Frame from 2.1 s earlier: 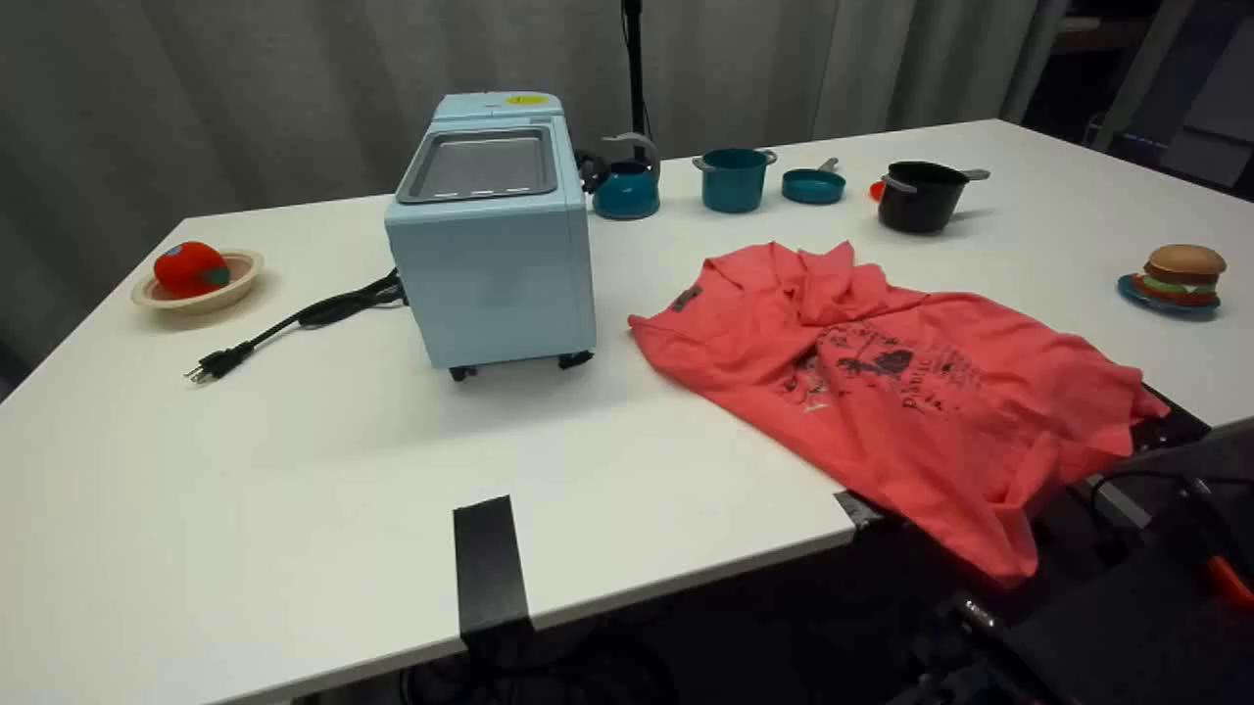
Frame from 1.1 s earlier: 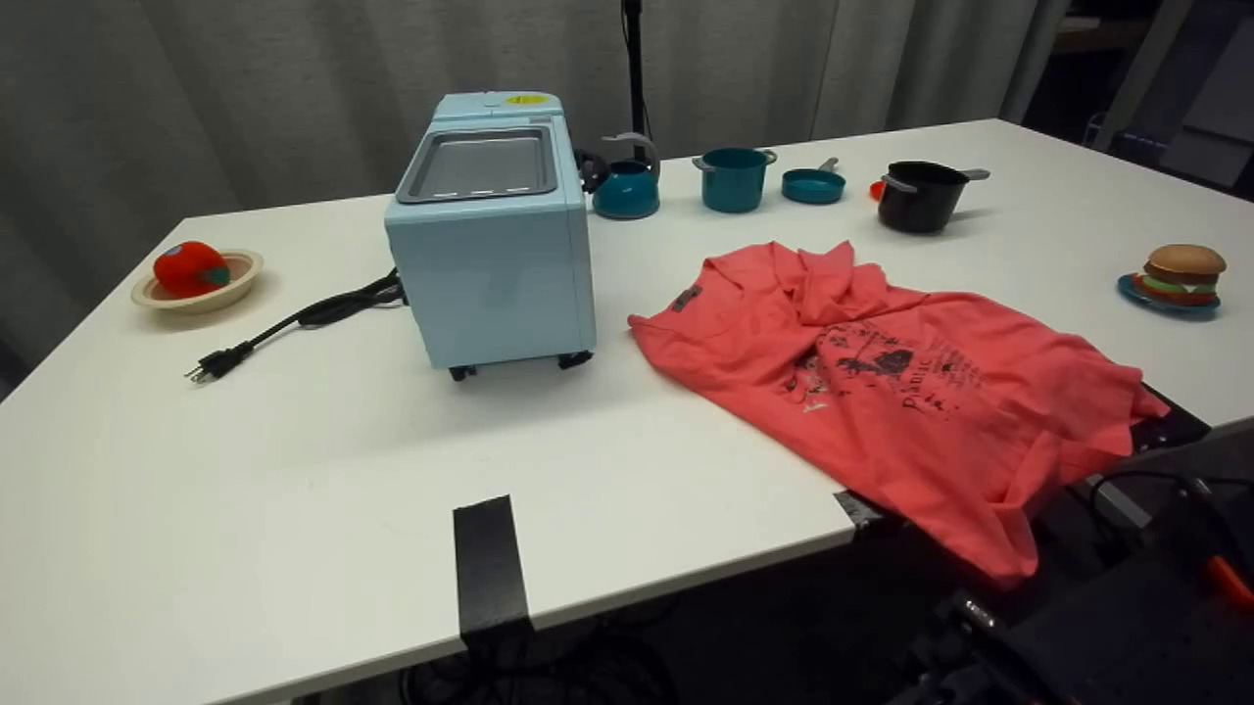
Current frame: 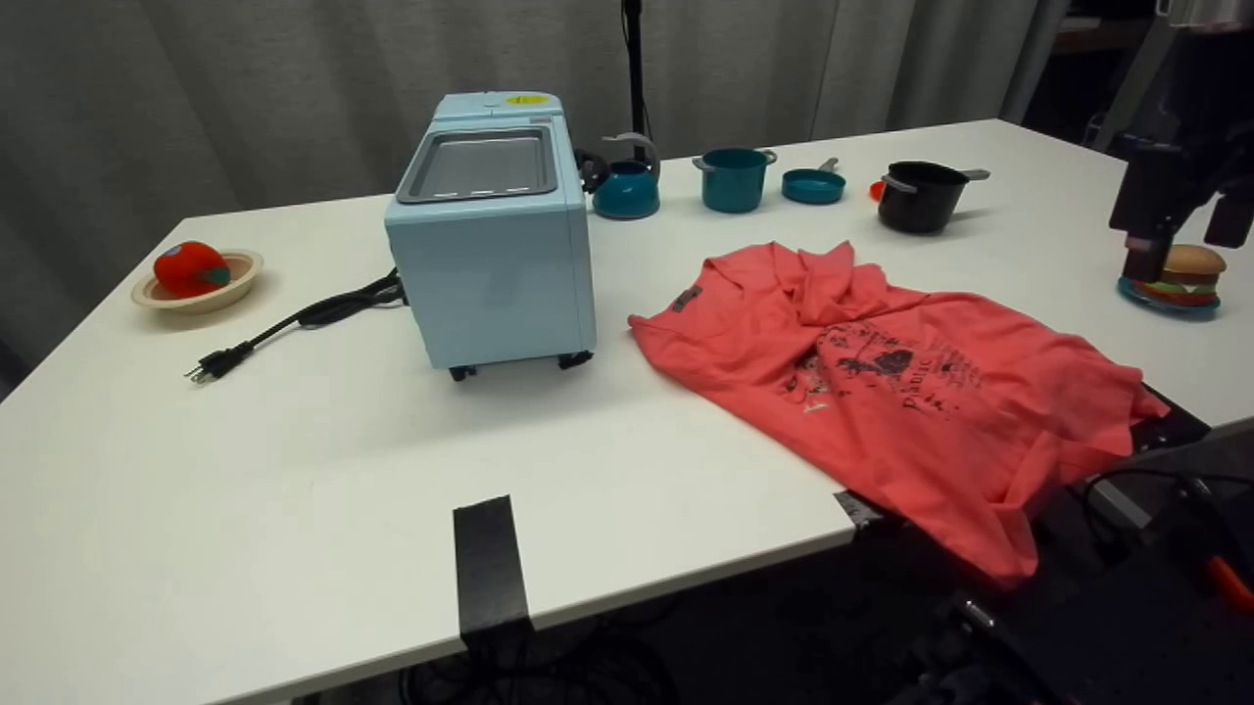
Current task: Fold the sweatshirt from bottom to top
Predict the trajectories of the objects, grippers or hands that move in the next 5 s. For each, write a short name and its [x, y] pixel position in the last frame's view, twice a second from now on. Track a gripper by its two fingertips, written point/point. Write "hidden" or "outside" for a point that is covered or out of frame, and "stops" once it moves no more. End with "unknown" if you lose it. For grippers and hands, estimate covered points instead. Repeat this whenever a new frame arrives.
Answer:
coral red sweatshirt: [901, 384] [901, 384] [901, 384] [900, 384] [901, 383] [905, 382] [898, 375] [861, 354] [808, 330] stops
gripper: [1224, 243]/[1148, 277] [1198, 294]/[1123, 323] [1175, 373]/[1105, 395] [1126, 398]/[1063, 418] [1099, 418]/[1072, 428] [1107, 398]/[1107, 398] [1061, 315]/[1061, 315] [917, 224]/[917, 224] [841, 189]/[825, 184] [860, 189]/[807, 175] [942, 258]/[874, 248]

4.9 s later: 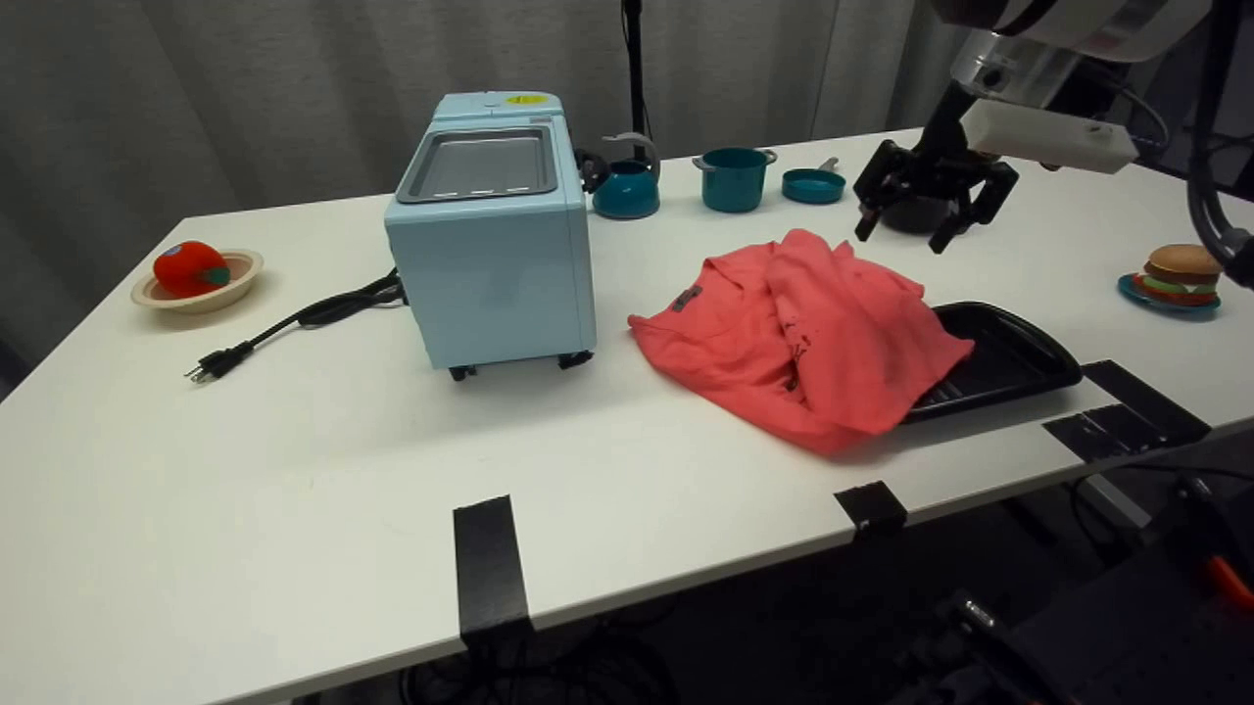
coral red sweatshirt: [803, 339] [803, 339] [803, 339] [803, 339] [800, 335] [793, 332] [787, 328] [780, 325] [774, 321] stops
gripper: [930, 248]/[862, 238] [988, 310]/[917, 300] [991, 359]/[920, 352] [979, 383]/[935, 379] [956, 379]/[951, 378] [934, 325]/[934, 325] [839, 245]/[839, 245] [753, 209]/[753, 209] [713, 213]/[703, 211] [758, 215]/[706, 203] [860, 196]/[795, 194]

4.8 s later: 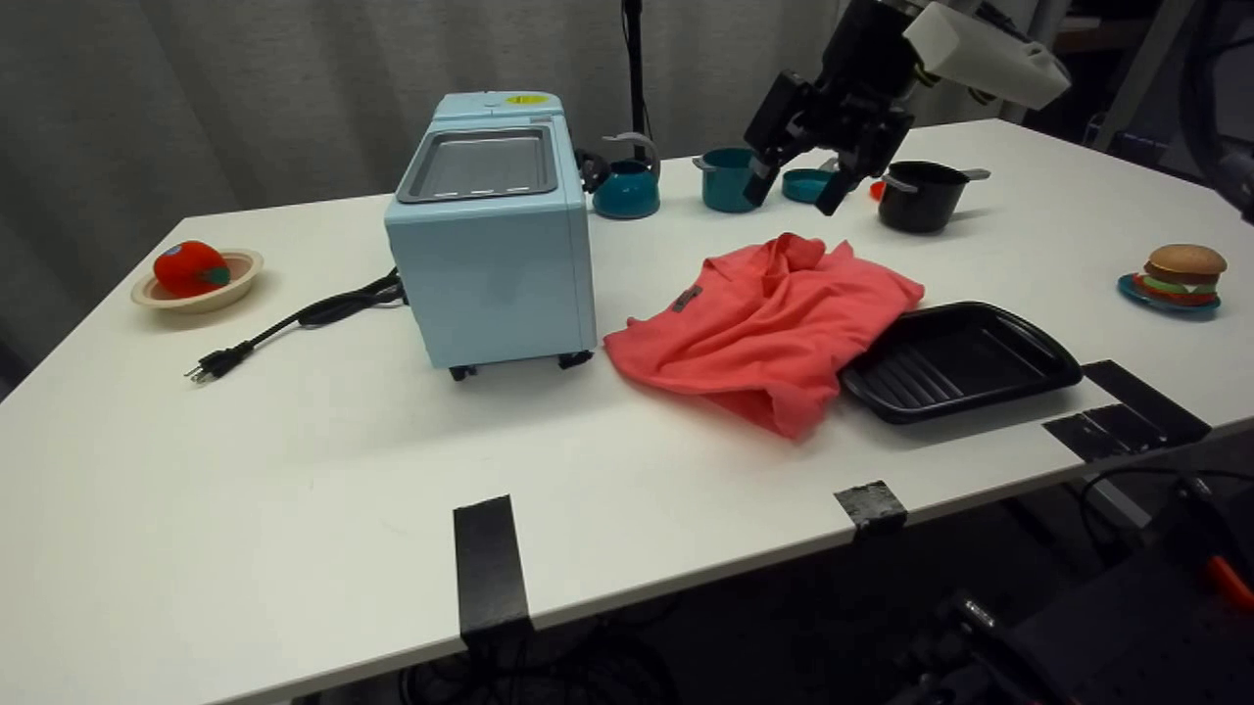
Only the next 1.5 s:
gripper: [820, 212]/[754, 204] [917, 144]/[853, 148] [970, 72]/[905, 73] [971, 73]/[905, 74]

